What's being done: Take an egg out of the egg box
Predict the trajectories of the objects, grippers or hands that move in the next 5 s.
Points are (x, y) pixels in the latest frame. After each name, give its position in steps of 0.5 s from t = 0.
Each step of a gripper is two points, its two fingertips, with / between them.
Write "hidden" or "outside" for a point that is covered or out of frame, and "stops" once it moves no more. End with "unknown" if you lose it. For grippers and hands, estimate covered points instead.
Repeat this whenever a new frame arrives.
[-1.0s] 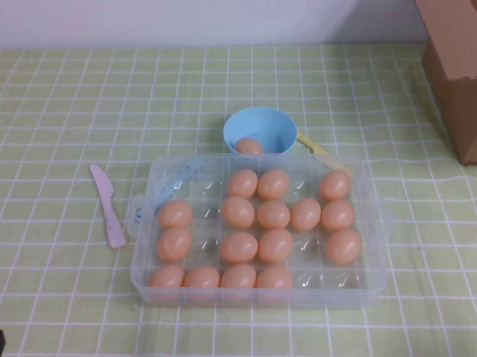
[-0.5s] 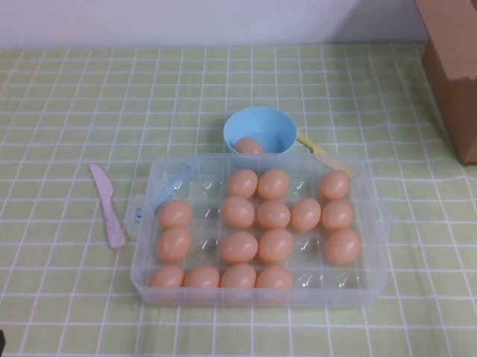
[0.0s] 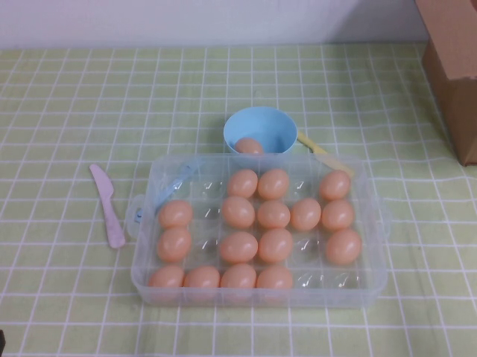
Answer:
brown egg: (305, 214) (305, 214) (305, 214) (305, 214) (305, 214) (304, 215) (296, 191) (281, 150) (274, 139) stops
robot's right gripper: outside outside outside (394, 202)/(394, 202) (322, 219)/(328, 206) (304, 227)/(315, 197) (302, 225)/(311, 199) (261, 116)/(280, 93) (266, 125)/(287, 107) (275, 85)/(289, 76) (306, 105)/(307, 105)

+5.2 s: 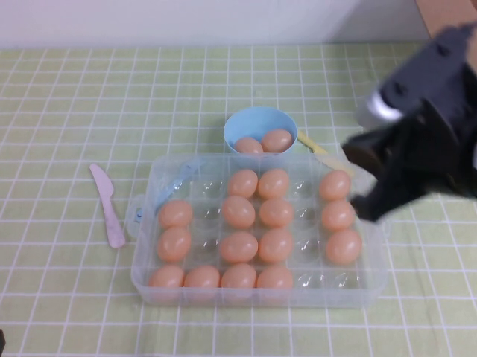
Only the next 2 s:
robot's right gripper: (349, 147)/(349, 147) (449, 248)/(449, 248) outside outside outside

